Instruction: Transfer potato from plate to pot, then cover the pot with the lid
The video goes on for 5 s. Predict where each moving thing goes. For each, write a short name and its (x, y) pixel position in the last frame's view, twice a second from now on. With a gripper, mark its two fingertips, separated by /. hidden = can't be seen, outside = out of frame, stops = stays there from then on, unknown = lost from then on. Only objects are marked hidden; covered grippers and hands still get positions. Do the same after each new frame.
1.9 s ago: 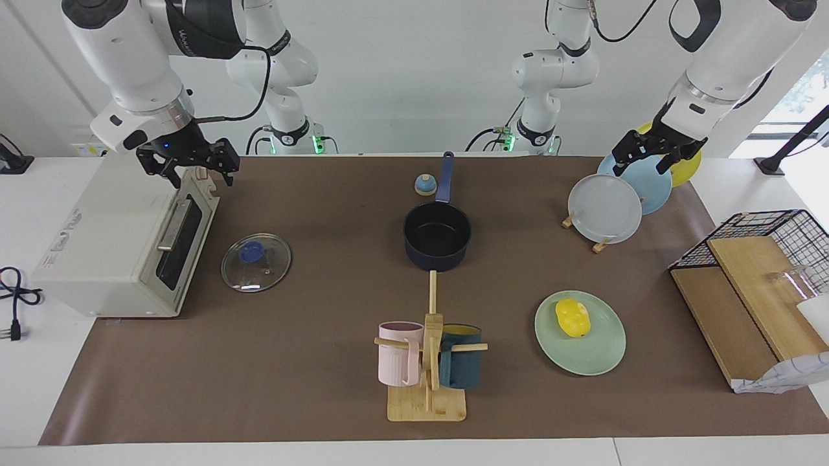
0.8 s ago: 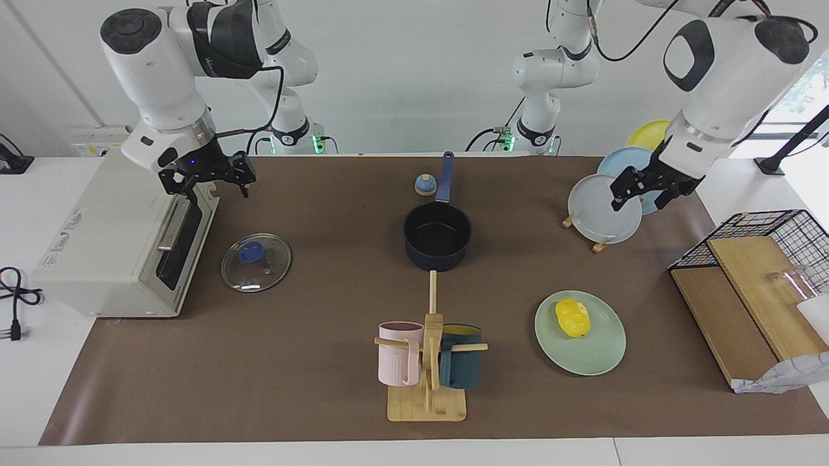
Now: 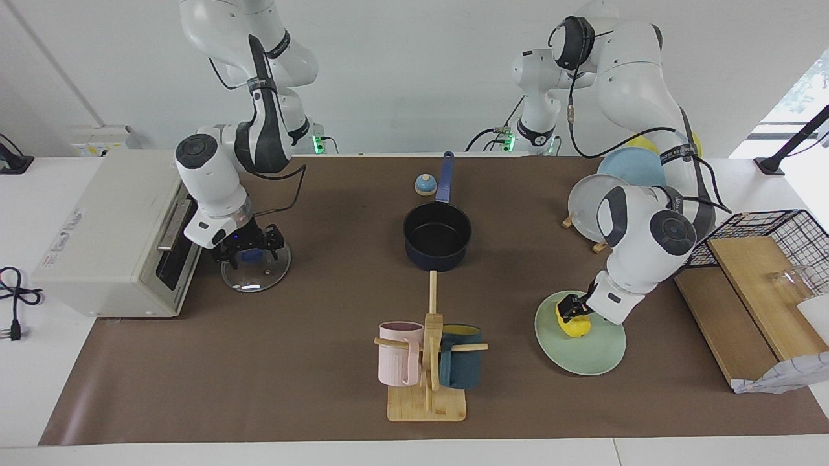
yellow potato: (573, 317) (573, 317) (563, 310) (516, 265) (471, 232) (441, 230) (435, 232) stops
glass lid with blue knob: (255, 261) (255, 261) (255, 261) (254, 260) (255, 257) (258, 241) (253, 211) (266, 210) (268, 210) (326, 204) (394, 204)
robot's left gripper: (567, 321)/(604, 318) (560, 327)/(596, 322) (564, 327)/(587, 324) (544, 296)/(569, 289) (445, 236)/(469, 231) (428, 236)/(450, 232) (423, 239)/(444, 236) (420, 239)/(442, 237) (420, 238)/(452, 237) (486, 214)/(525, 209) (611, 192)/(653, 190)
robot's right gripper: (236, 267)/(274, 258) (233, 263)/(269, 256) (237, 263)/(267, 257) (243, 263)/(264, 258) (244, 260)/(261, 256) (255, 245)/(273, 239) (245, 213)/(265, 208) (258, 213)/(278, 209) (260, 213)/(280, 209) (272, 213)/(292, 209) (384, 207)/(402, 205)

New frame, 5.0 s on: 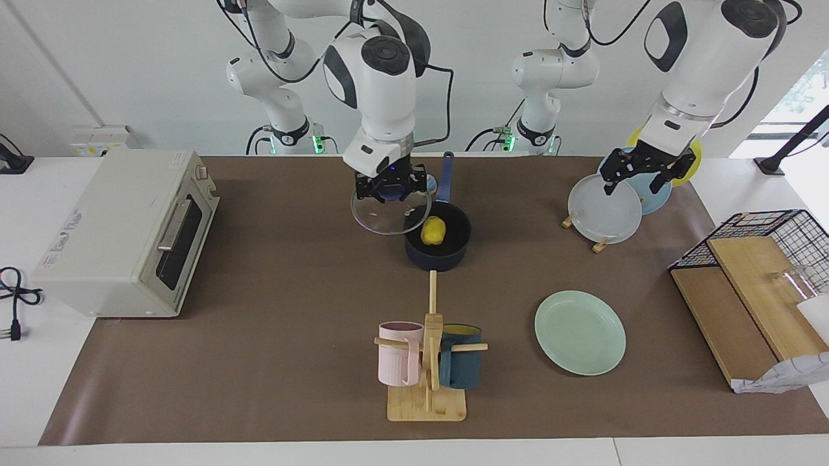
glass lid with blue knob: (392, 203) (437, 215) (442, 219) (439, 223) stops
robot's left gripper: (609, 193)/(651, 191) (618, 187)/(660, 185) (621, 179)/(663, 177) (635, 178)/(679, 175) stops
robot's right gripper: (381, 206)/(399, 204) (429, 214)/(445, 213) (434, 221)/(451, 220) (431, 226)/(447, 225) (430, 229)/(446, 228) (430, 231)/(446, 230) (427, 230)/(451, 228) (408, 217)/(447, 216) (304, 182)/(350, 180) (228, 168)/(274, 166) (204, 174)/(251, 173)

